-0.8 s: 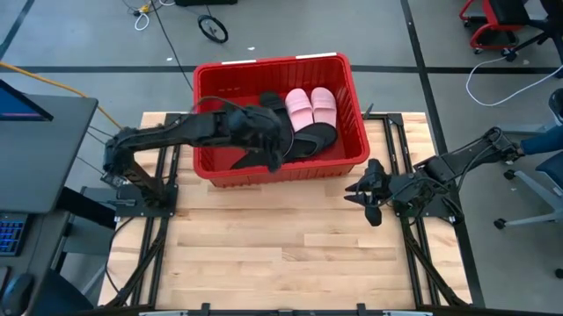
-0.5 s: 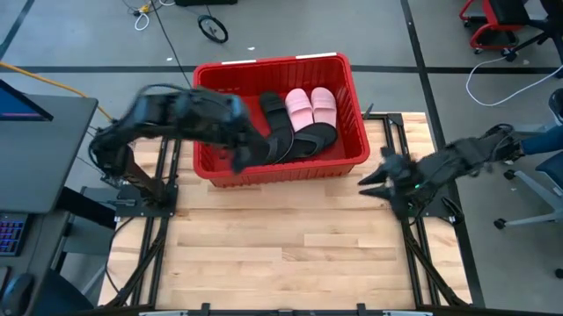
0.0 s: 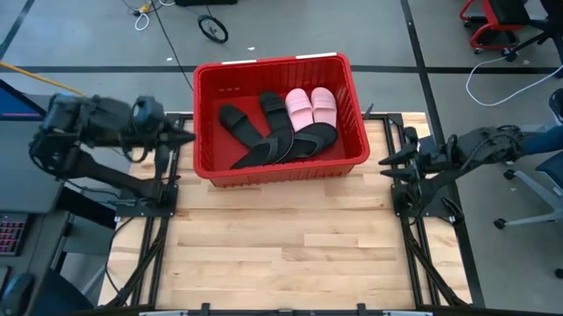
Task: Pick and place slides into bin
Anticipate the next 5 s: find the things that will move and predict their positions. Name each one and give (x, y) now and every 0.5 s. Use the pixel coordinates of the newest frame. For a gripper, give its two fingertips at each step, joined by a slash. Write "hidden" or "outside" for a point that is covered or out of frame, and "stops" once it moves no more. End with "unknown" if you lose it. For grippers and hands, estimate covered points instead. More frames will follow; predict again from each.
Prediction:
robot's left gripper: (197, 136)/(198, 137) (211, 177)/(211, 177) (208, 176)/(208, 176) (206, 175)/(206, 176) (207, 176)/(207, 177) (208, 177)/(208, 179) (215, 189)/(214, 191) (216, 200)/(215, 202) (214, 207)/(213, 208) stops
robot's right gripper: (379, 173)/(378, 164) (365, 192)/(361, 185) (365, 186)/(362, 179) (358, 184)/(357, 179) stops

